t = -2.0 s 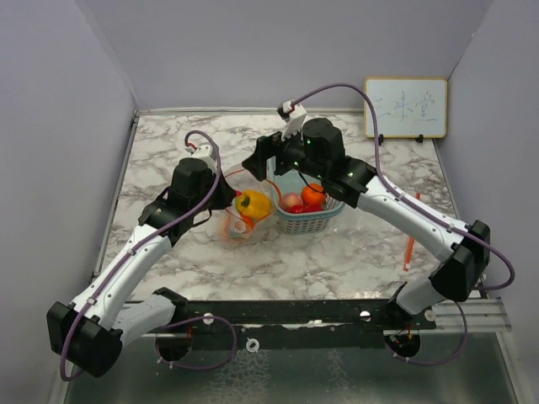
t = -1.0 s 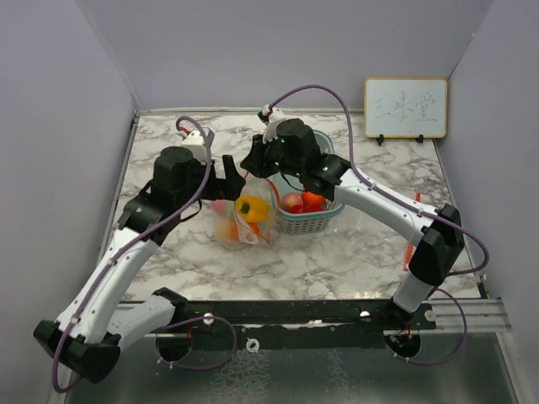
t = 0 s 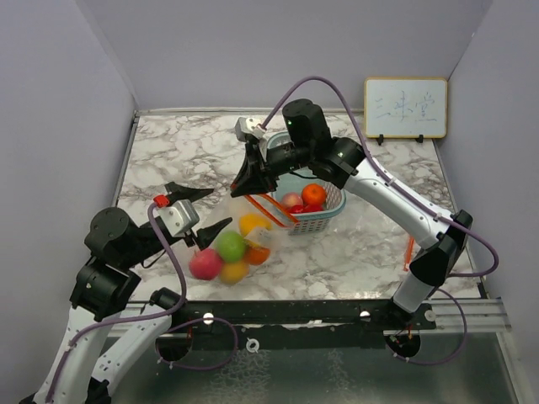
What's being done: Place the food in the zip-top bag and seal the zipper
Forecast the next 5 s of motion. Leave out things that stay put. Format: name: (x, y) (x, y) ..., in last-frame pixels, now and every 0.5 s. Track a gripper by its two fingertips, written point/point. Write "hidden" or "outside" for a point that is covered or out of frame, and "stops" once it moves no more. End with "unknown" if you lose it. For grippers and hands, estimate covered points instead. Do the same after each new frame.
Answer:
clear zip-top bag with orange zipper: (244, 236) (246, 231) (249, 236) (250, 237) (249, 234) (248, 234) (247, 233) (246, 233) (238, 231) (229, 227) (221, 217)
yellow bell pepper: (254, 226) (260, 224) (265, 228) (266, 226) (266, 227) (266, 226) (265, 226) (265, 225) (257, 222) (247, 216) (236, 207)
green apple: (230, 246) (235, 239) (240, 246) (241, 244) (239, 242) (238, 242) (237, 242) (236, 242) (228, 240) (219, 234) (209, 224)
pinkish-red round fruit: (205, 264) (209, 247) (216, 258) (217, 258) (214, 254) (213, 253) (213, 253) (212, 253) (204, 252) (195, 248) (188, 239)
yellow-orange round fruit: (233, 270) (237, 255) (243, 262) (243, 262) (241, 258) (240, 258) (240, 258) (239, 258) (231, 258) (223, 254) (216, 243)
orange: (256, 252) (260, 245) (265, 250) (265, 249) (263, 248) (262, 248) (262, 248) (261, 248) (254, 246) (244, 241) (235, 232)
robot's left gripper: (217, 190)/(233, 217) (235, 200)/(246, 222) (241, 200)/(250, 219) (250, 212)/(250, 212) (247, 210)/(247, 210) (247, 212)/(247, 212) (245, 211)/(245, 211) (244, 210)/(244, 210) (238, 207)/(239, 207) (222, 197)/(222, 197) (200, 187)/(200, 187)
robot's right gripper: (230, 194)/(230, 191) (238, 206)/(237, 203) (240, 210)/(239, 207) (241, 211)/(240, 208) (242, 212)/(239, 199) (247, 212)/(243, 190) (242, 209)/(240, 200) (241, 205)/(241, 203) (242, 198)/(242, 196) (246, 198)/(246, 196) (255, 204)/(255, 202)

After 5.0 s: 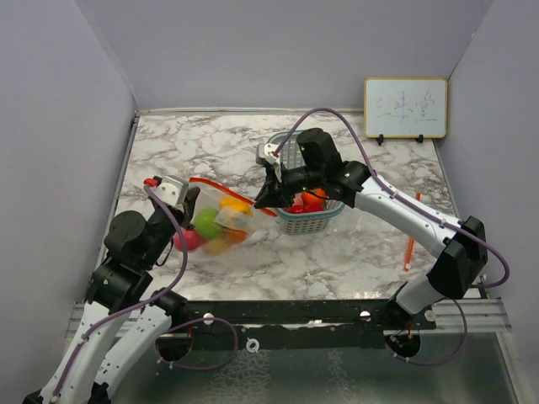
clear zip-top bag with orange zipper: (221, 217) (212, 211) (194, 210) (217, 209) (233, 209) stops
clear zip-top bag with orange zipper: (377, 227) (377, 227) (377, 227) (377, 227) (377, 227) (382, 202) (365, 155) (331, 170) (338, 192) (337, 204) (338, 209)
yellow bell pepper: (235, 207) (224, 199) (200, 186) (216, 184) (229, 186) stops
green apple: (208, 224) (200, 218) (189, 218) (218, 211) (235, 206) stops
pinkish-red round fruit: (187, 238) (181, 234) (183, 240) (220, 234) (238, 230) stops
yellow-orange round fruit: (216, 243) (209, 238) hidden (211, 226) stops
orange: (235, 231) (227, 225) (206, 209) (206, 201) (211, 200) (211, 200) (211, 200) (211, 200) (211, 200) hidden hidden
robot's left gripper: (198, 186)/(198, 186) (182, 179)/(182, 179) (182, 174)/(182, 174) (185, 177)/(219, 181) (198, 176)/(230, 187) (207, 178)/(225, 184) (218, 172)/(246, 181) (224, 169)/(247, 177) (260, 150)/(267, 162) (305, 171)/(303, 183) (303, 190)/(298, 204)
robot's right gripper: (256, 204)/(256, 201) (262, 204)/(262, 201) (273, 171)/(300, 154) (349, 161)/(379, 170) (344, 185)/(371, 192) (362, 182)/(364, 182) (357, 115)/(358, 114) (348, 153)/(348, 151) (365, 171)/(364, 169) stops

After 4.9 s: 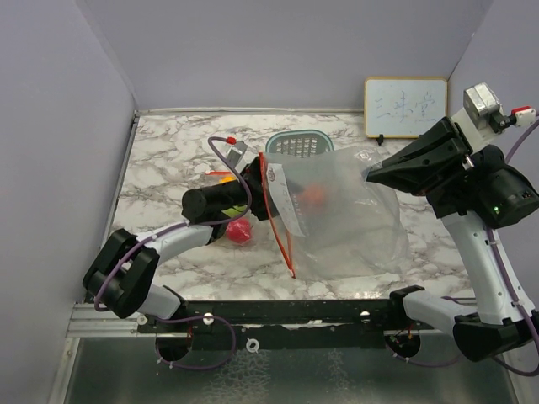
clear zip-top bag with orange zipper: (335, 215) (346, 203) (341, 208) (328, 201) (311, 195) (255, 167) (213, 158) (221, 181) (221, 178) (223, 168) (227, 168)
robot's left gripper: (304, 187)/(299, 201) (299, 189)/(295, 202) (301, 180)/(296, 195) (300, 184)/(298, 191) (280, 201)/(280, 201) (245, 145)/(245, 145) (217, 170)/(218, 170) (218, 177)/(219, 177) (221, 176)/(221, 176) (220, 173)/(220, 173) (211, 188)/(211, 188)
robot's right gripper: (365, 173)/(364, 170) (376, 181)/(375, 178) (365, 174)/(364, 171) (353, 165)/(352, 163) (347, 151)/(353, 118) (340, 146)/(353, 115) (266, 165)/(276, 143) (225, 183)/(240, 166) (218, 187)/(233, 169) (240, 166)/(241, 165) (256, 155)/(258, 155)

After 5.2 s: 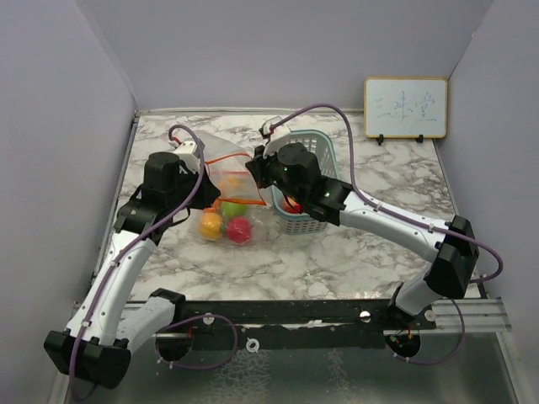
clear zip-top bag with orange zipper: (229, 170) (231, 173) (231, 173) (225, 168) (224, 178) (226, 183) (228, 181) (229, 178) (229, 178) (229, 178) (233, 188)
red oblong fruit: (296, 211) (296, 211) (296, 211) (296, 211) (296, 211) (296, 211) (294, 211) (292, 210) (289, 181) (248, 181) (253, 166)
robot's left gripper: (219, 191)/(220, 191) (221, 192)/(233, 190) (232, 191)/(234, 191) (207, 164)/(207, 164) (215, 199)/(215, 199) (222, 187)/(222, 187) (226, 180)/(226, 180) (228, 180)/(228, 180) (231, 180)/(231, 180) (236, 180)/(236, 180) (239, 185)/(239, 185)
robot's right gripper: (246, 163)/(248, 163) (246, 175)/(247, 175) (245, 171)/(246, 171) (269, 165)/(271, 165) (244, 185)/(270, 169) (286, 178)/(314, 169) (288, 209)/(313, 199) (290, 213)/(300, 210) (287, 173)/(298, 168) (247, 172)/(255, 166) (253, 156)/(264, 151)

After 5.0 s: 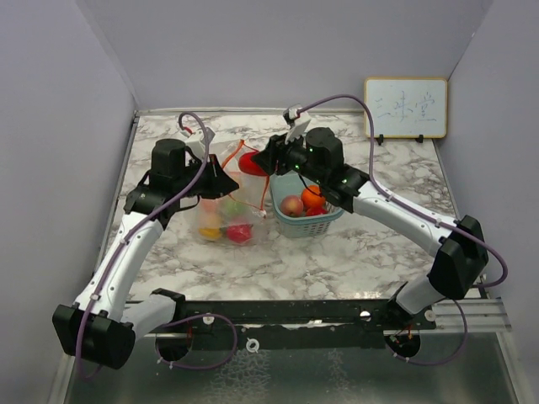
clear zip-top bag with orange zipper: (232, 189) (234, 187) (231, 184) (231, 183) (231, 183) (231, 184) (231, 185) (235, 191) (242, 189) (248, 183) (245, 194)
red oblong fruit: (254, 164) (229, 197) (212, 205) (210, 206) (210, 206) (210, 206) (211, 207) (220, 213) (234, 214) (237, 209) (229, 215)
orange: (313, 197) (313, 197) (313, 197) (313, 198) (309, 200) (303, 196) (268, 176) (253, 177) (249, 183) (239, 185) (239, 192)
peach: (291, 206) (291, 206) (291, 206) (291, 204) (293, 215) stops
robot's left gripper: (239, 185)/(239, 185) (247, 182)/(247, 182) (243, 182)/(243, 182) (242, 181)/(242, 181) (241, 182)/(241, 182) (241, 182)/(241, 182) (241, 183)/(241, 183) (244, 185)/(244, 185) (251, 188)/(251, 188) (246, 171)/(246, 171) (241, 182)/(241, 182)
robot's right gripper: (253, 156)/(264, 151) (242, 167)/(268, 152) (285, 174)/(314, 167) (293, 196)/(321, 189) (293, 201)/(317, 196) (297, 200)/(318, 194) (264, 169)/(278, 155) (239, 176)/(250, 167) (256, 161)/(276, 145) (283, 182)/(308, 174) (283, 202)/(301, 193)

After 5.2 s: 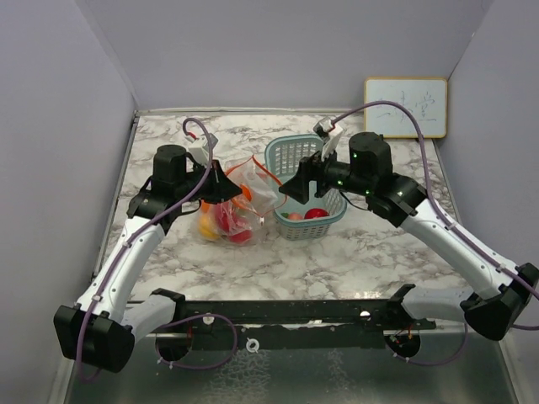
orange: (239, 195) (235, 192) (230, 190) stops
red apple: (317, 217) (317, 217) (319, 218) (330, 221) (330, 223) (330, 223) (330, 218) (308, 192) (266, 173) (253, 195) (243, 203)
peach: (294, 219) (294, 219) (297, 220) (308, 227) (307, 226) (306, 224) stops
light blue plastic basket: (305, 187) (305, 187) (307, 188) (314, 193) stops
robot's left gripper: (241, 189)/(241, 189) (234, 180)/(234, 180) (233, 180)/(233, 180) (232, 181)/(232, 181) (232, 183)/(232, 183) (231, 183)/(231, 183) (231, 183)/(231, 183) (232, 184)/(232, 184) (234, 184)/(234, 184) (234, 185)/(234, 185) (234, 179)/(234, 179)
robot's right gripper: (280, 187)/(297, 174) (293, 191)/(316, 185) (289, 218)/(310, 209) (292, 225)/(294, 224) (304, 207)/(321, 201) (319, 219)/(343, 213) (325, 225)/(339, 220) (304, 181)/(323, 176) (258, 174)/(266, 165) (259, 173)/(277, 158) (297, 195)/(326, 188)

